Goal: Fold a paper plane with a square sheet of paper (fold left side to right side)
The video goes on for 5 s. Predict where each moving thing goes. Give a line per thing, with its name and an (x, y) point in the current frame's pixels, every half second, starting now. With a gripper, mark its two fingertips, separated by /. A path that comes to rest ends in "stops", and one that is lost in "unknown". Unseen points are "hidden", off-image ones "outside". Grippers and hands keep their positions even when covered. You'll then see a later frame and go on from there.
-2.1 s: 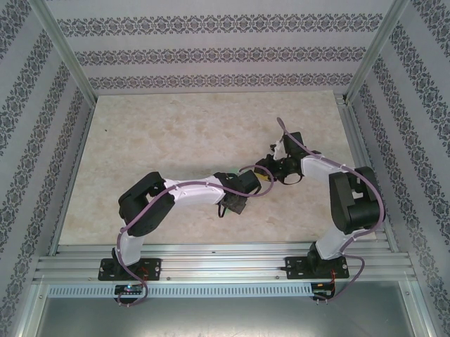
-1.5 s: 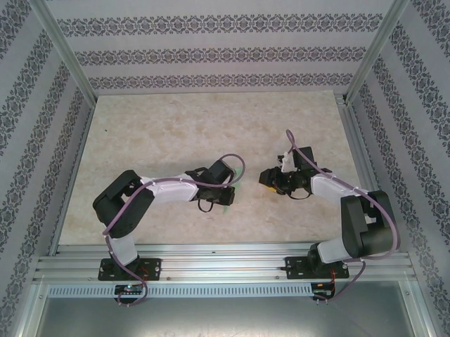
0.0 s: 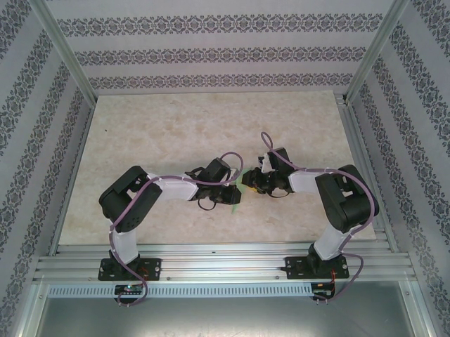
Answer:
robot's left gripper: (237, 200)/(240, 200) (236, 197)/(242, 197) (226, 182)/(235, 181) (233, 180)/(239, 179) (236, 182)/(238, 181) (235, 182)/(236, 182) stops
robot's right gripper: (241, 183)/(246, 186) (241, 183)/(245, 187) (241, 183)/(245, 187) (241, 183)/(245, 187) (240, 183)/(245, 187) (241, 183)/(247, 186) (236, 188)/(239, 190) (229, 195)/(232, 197) (229, 199)/(233, 201) (229, 199)/(232, 201) (242, 182)/(248, 186)

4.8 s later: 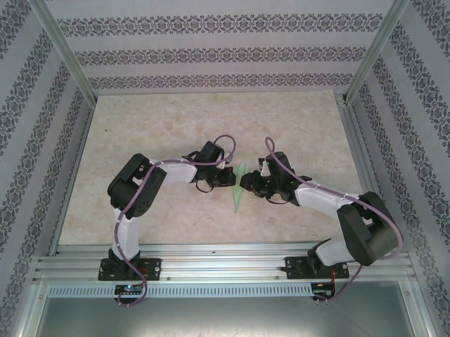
robot's left gripper: (235, 183)/(235, 183) (233, 184)/(234, 184) (233, 184)/(234, 184) (233, 184)/(234, 184) (233, 184)/(234, 184) (233, 184)/(234, 184) (233, 184)/(234, 184) (233, 184)/(234, 184) (234, 183)/(234, 183) (226, 173)/(229, 173) (227, 178)/(229, 178)
robot's right gripper: (239, 185)/(243, 188) (234, 172)/(244, 178) (235, 166)/(245, 173) (237, 167)/(245, 173) (240, 191)/(243, 192) (232, 197)/(235, 199) (231, 200)/(234, 202) stops

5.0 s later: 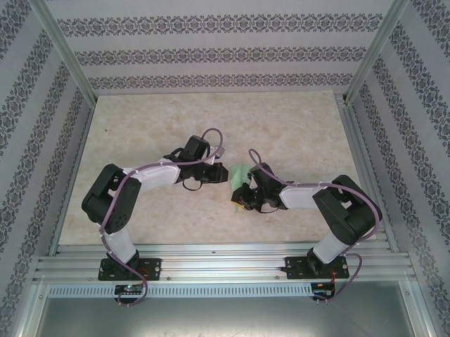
robot's left gripper: (228, 179)/(229, 179) (238, 183)/(239, 183) (239, 184)/(239, 183) (240, 183)/(241, 183) (240, 183)/(241, 183) (241, 183)/(241, 183) (242, 183)/(243, 183) (242, 183)/(243, 183) (242, 181)/(246, 182) (249, 194)/(253, 195) (243, 199)/(247, 200)
robot's right gripper: (232, 202)/(235, 203) (232, 202)/(235, 203) (232, 202)/(235, 203) (232, 200)/(236, 203) (252, 177)/(254, 179) (247, 168)/(249, 170) (245, 171)/(250, 174) stops

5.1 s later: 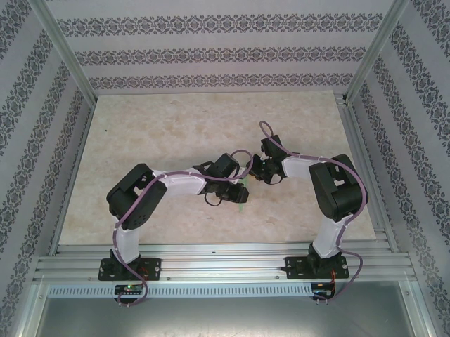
robot's right gripper: (246, 172)/(248, 174) (246, 171)/(249, 173) (247, 176)/(248, 177) (241, 182)/(242, 183) (247, 175)/(248, 176) (253, 165)/(254, 165) (243, 175)/(244, 175) (245, 167)/(246, 167) (245, 161)/(246, 162) (254, 148)/(255, 149) (258, 156)/(261, 158)

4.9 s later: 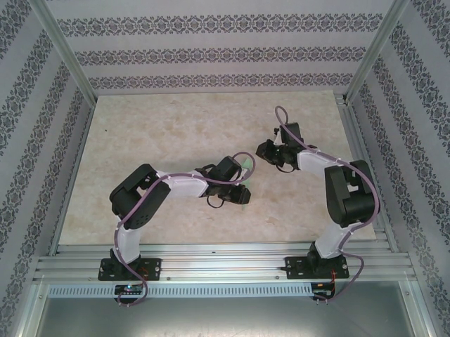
robot's left gripper: (244, 199)/(248, 200) (245, 165)/(252, 166) (247, 167)/(251, 167) (241, 168)/(245, 168) (235, 172)/(238, 171) (237, 175)/(241, 174) (239, 178)/(239, 177) stops
robot's right gripper: (257, 153)/(260, 154) (263, 171)/(266, 173) (250, 184)/(252, 186) (237, 180)/(240, 182) (236, 180)/(240, 182) (239, 183)/(242, 186) (239, 181)/(242, 184) (234, 192)/(236, 193) (231, 200)/(233, 201) stops

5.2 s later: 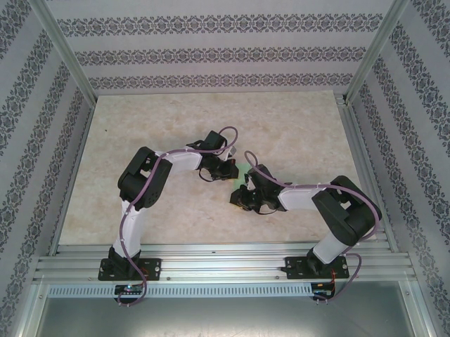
robot's left gripper: (237, 178)/(237, 178) (237, 180)/(238, 180) (237, 180)/(238, 180) (237, 180)/(238, 180) (237, 180)/(238, 180) (237, 180)/(238, 180) (229, 177)/(233, 177) (238, 192)/(241, 192) (235, 199)/(238, 199) stops
robot's right gripper: (230, 203)/(232, 205) (228, 216)/(231, 217) (232, 198)/(235, 200) (229, 210)/(232, 211) (245, 185)/(247, 187) (242, 168)/(244, 169) (243, 171)/(244, 172) (243, 171)/(245, 172) (243, 166)/(245, 167) (240, 189)/(240, 189) (240, 189)/(241, 189)

